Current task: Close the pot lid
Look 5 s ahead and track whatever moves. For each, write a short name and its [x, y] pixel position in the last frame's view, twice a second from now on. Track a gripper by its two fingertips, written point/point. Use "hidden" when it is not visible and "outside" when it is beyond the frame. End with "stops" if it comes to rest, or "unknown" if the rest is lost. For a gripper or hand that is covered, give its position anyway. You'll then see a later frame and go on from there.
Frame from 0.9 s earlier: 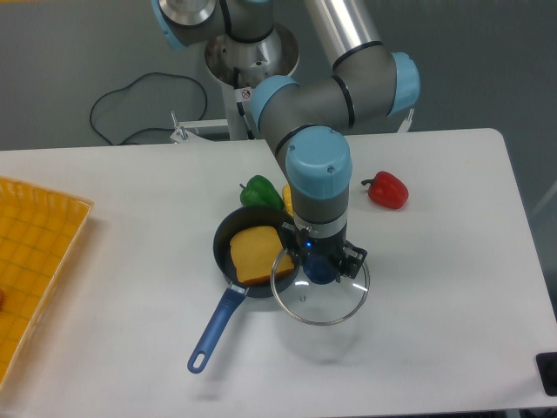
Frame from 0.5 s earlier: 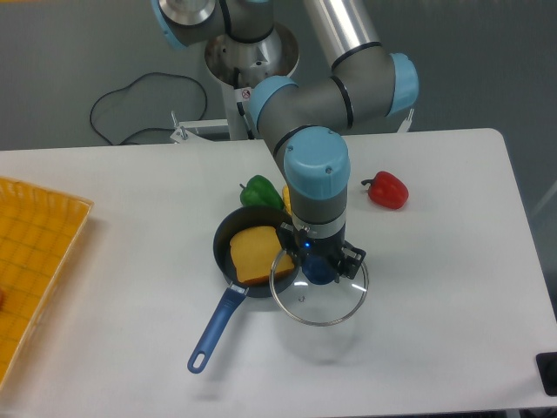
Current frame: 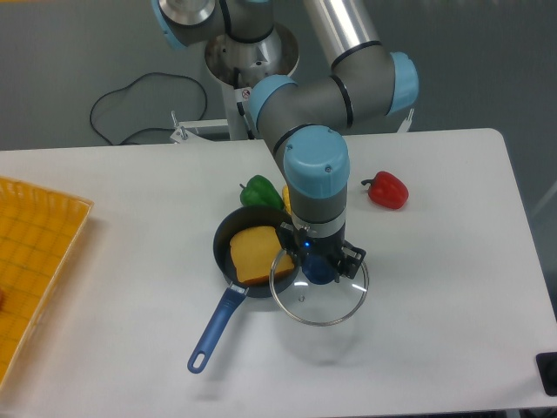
glass lid with blue knob: [319, 286] [314, 281] [305, 273] [288, 262] [275, 255] [266, 248] [260, 245] [257, 244] stops
gripper: [336, 277]/[309, 265] [336, 274]/[308, 262] [321, 266]/[294, 255] [301, 256]/[275, 244] [290, 249]/[265, 237] [281, 241]/[257, 229] [273, 239]/[249, 226] [270, 240]/[247, 227] stops

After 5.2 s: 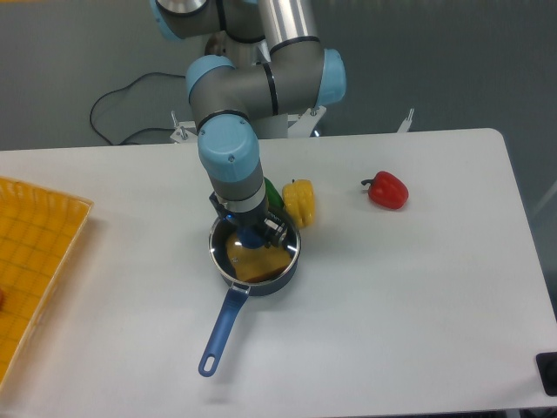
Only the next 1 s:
gripper: [267, 243]/[244, 229] [272, 244]/[239, 225] [279, 247]/[239, 224]

